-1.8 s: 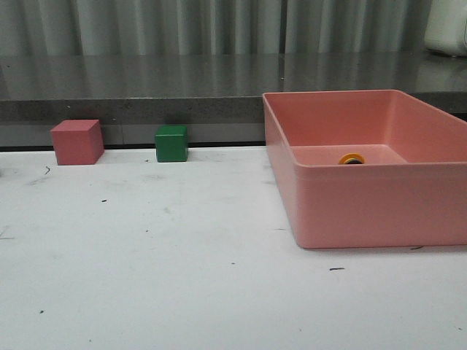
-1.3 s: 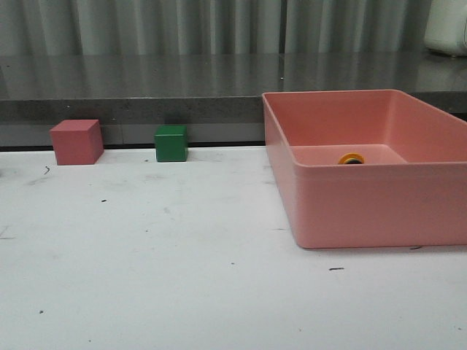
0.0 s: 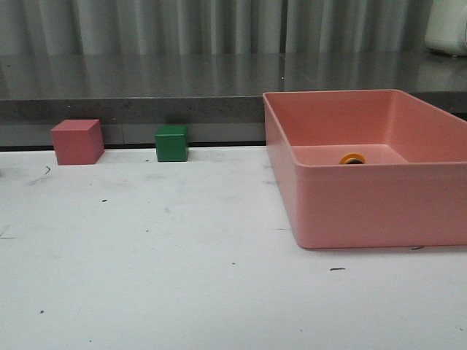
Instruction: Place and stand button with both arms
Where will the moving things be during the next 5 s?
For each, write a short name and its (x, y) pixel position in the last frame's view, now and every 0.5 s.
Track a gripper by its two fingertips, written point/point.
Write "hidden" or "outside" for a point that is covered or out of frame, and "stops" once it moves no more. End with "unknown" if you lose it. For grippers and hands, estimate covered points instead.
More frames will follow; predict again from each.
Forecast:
yellow-capped push button: (358, 177) (358, 177) (358, 177) (358, 177) hidden (369, 118) (192, 26) (114, 127) (134, 194) (123, 215) (120, 217)
robot's right gripper: outside outside (367, 82)/(418, 86) (339, 153)/(385, 157) (349, 181)/(376, 184) (350, 124)/(377, 127) (171, 19)/(206, 30) (82, 130)/(120, 132) (115, 195)/(147, 201) (105, 217)/(138, 225) (96, 215)/(144, 226)

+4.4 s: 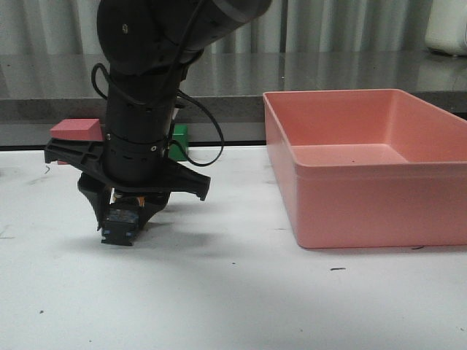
robot's left gripper: outside outside outside outside outside outside outside outside/(33, 51) (57, 161)/(122, 151) (102, 212)/(159, 204) (120, 220)/(153, 216)
robot's right gripper: (105, 216)/(138, 224) (96, 213)/(140, 224) (113, 90)/(149, 97) outside outside outside stops

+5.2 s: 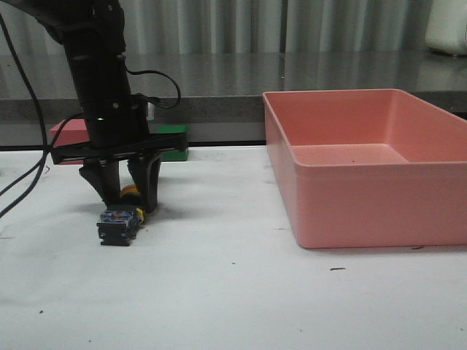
yellow-capped push button: (122, 217) (108, 175) (85, 114) (83, 144) (80, 174) (76, 190) (72, 187) stops
robot's left gripper: (122, 220)/(147, 217) (112, 168)/(137, 166) (73, 77)/(99, 74) (53, 103)/(80, 102) (78, 168)/(101, 169) (79, 181)/(102, 181) (72, 174)/(109, 175) (44, 117)/(86, 112) outside outside outside

